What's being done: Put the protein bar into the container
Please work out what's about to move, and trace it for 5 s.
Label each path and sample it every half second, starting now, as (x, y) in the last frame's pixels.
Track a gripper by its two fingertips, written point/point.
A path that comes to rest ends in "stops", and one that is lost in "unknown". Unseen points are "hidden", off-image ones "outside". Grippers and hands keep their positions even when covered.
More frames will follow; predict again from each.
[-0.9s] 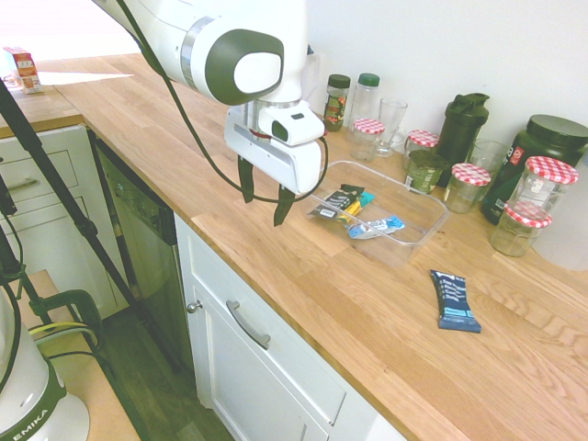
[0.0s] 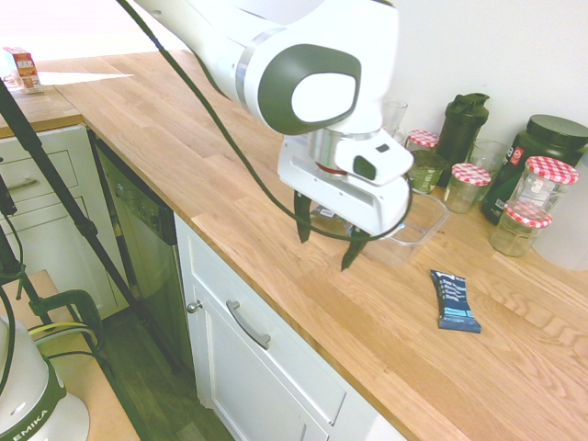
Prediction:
dark blue protein bar: (454, 302) (454, 302) (454, 302) (454, 302) (454, 302) (454, 302) (456, 304) (460, 306) (484, 281) (457, 233) (413, 187)
gripper: (347, 266)/(309, 240) (448, 303)/(397, 276) (492, 301)/(439, 282) (481, 302)/(431, 288) (484, 298)/(435, 287) (482, 298)/(435, 288) (479, 296)/(437, 287) (469, 294)/(444, 289) (478, 289)/(466, 286) (475, 205)/(462, 203) (417, 176)/(406, 174)

